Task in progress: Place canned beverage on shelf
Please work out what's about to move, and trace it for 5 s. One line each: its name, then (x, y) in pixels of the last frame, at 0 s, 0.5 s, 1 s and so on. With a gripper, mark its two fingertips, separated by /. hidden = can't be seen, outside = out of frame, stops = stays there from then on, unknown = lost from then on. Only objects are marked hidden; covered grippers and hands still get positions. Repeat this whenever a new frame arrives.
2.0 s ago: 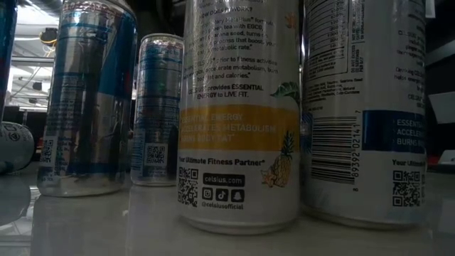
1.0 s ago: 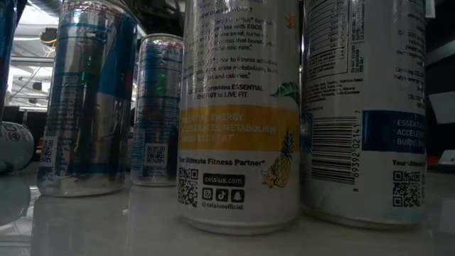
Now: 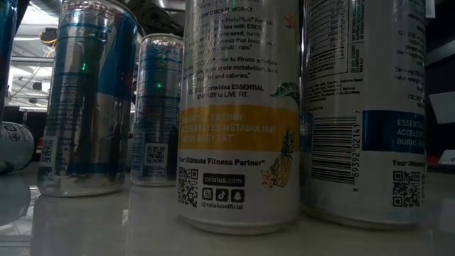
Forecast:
robot's left gripper: (176, 80)/(207, 66) (166, 61)/(203, 60) (160, 75)/(199, 76) (159, 81)/(206, 82) (156, 83)/(210, 83) (169, 92)/(217, 78) (202, 105)/(225, 70) (211, 119)/(199, 101) (192, 124)/(156, 114) (186, 137)/(146, 130) (187, 158)/(148, 158)

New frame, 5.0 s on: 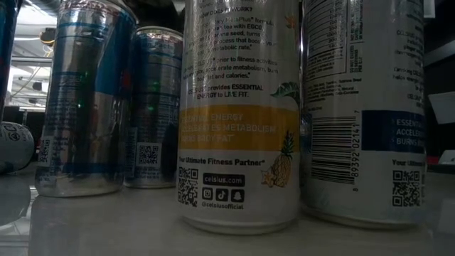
robot's left gripper: (187, 158)/(148, 158) (189, 156)/(167, 156) (216, 139)/(208, 129) (258, 86)/(253, 63) (268, 47)/(259, 19) (271, 38)/(261, 9) (273, 34)/(263, 4) (275, 36)/(264, 5) (275, 39)/(265, 8) (276, 45)/(267, 10) (278, 56)/(269, 11)
robot's right gripper: (263, 75)/(254, 79) (262, 75)/(254, 79) (280, 35)/(269, 45) outside/(296, 2) outside outside outside outside outside outside outside

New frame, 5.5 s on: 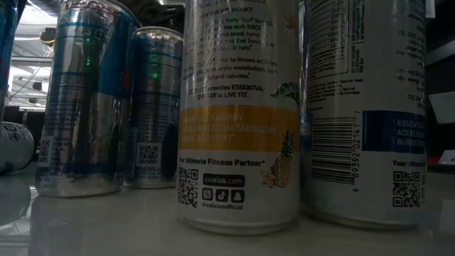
robot's left gripper: (268, 83)/(268, 46) (267, 86)/(269, 53) (269, 89)/(272, 60) (270, 91)/(275, 64) (270, 91)/(275, 64) (269, 92)/(275, 64) (270, 91)/(275, 63) (271, 90)/(278, 64) (272, 89)/(278, 63) (275, 85)/(281, 59) (275, 86)/(282, 58)
robot's right gripper: (314, 9)/(299, 27) (309, 13)/(304, 26) (301, 53)/(299, 61) (298, 83)/(297, 89) (296, 98)/(294, 102) (296, 99)/(294, 103) (296, 98)/(294, 103) (293, 98)/(291, 102) (293, 97)/(290, 102) (295, 96)/(292, 101) (300, 68)/(297, 75)

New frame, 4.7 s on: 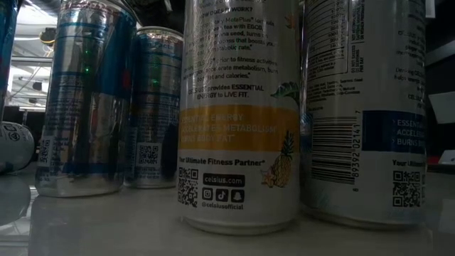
white and yellow Celsius can: (240, 96) (240, 96) (240, 96) (240, 96) (240, 96) (240, 96) (240, 96) (242, 96) (243, 93) (250, 39) (254, 5)
robot's left gripper: (275, 84)/(281, 57) (276, 83)/(285, 53) (273, 41)/outside outside outside outside outside (264, 16)/outside (265, 2)/outside outside outside
robot's right gripper: (296, 88)/(293, 93) (302, 53)/(299, 63) (307, 18)/(292, 39) (308, 8)/(290, 31) stops

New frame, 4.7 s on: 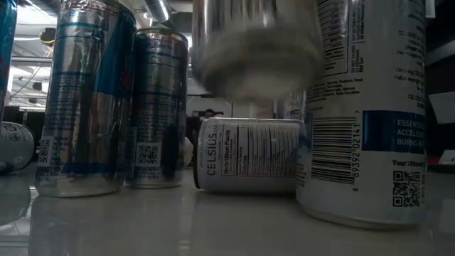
white and yellow Celsius can: (255, 4) (253, 6) (247, 29) (235, 85) (227, 118) stops
white and blue Celsius can: (364, 96) (370, 96) (374, 96) stops
robot's left gripper: outside outside (256, 1)/outside (246, 75)/(245, 64) (236, 98)/(234, 89) (238, 97)/(236, 87) (240, 91)/(239, 78) (229, 65)/(226, 47) (198, 86)/(187, 66) (212, 92)/(207, 73) (213, 93)/(210, 76)
robot's right gripper: (308, 9)/(290, 31) (308, 9)/(290, 31) (308, 9)/(290, 31) (308, 8)/(290, 31) (301, 17)/(284, 38) (299, 19)/(282, 41) (299, 19)/(282, 40) (293, 12)/(274, 37) (271, 40)/(258, 64) (254, 71)/(244, 91) (254, 70)/(239, 90)

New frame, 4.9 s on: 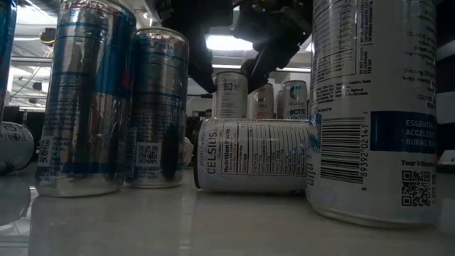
robot's left gripper: (214, 92)/(210, 75) (214, 94)/(213, 83) (203, 98)/(201, 84) (216, 91)/(217, 74) (217, 90)/(222, 83) (209, 89)/(212, 81) (185, 56)/(184, 39) (177, 42)/(174, 24) stops
robot's right gripper: (253, 70)/(239, 90) (264, 74)/(249, 95) (265, 85)/(252, 100) (261, 79)/(247, 96) (269, 73)/(252, 95) (264, 82)/(252, 95) (239, 51)/(232, 64) (231, 53)/(225, 67) (224, 71)/(219, 84) (223, 89)/(218, 99) (224, 92)/(220, 99)

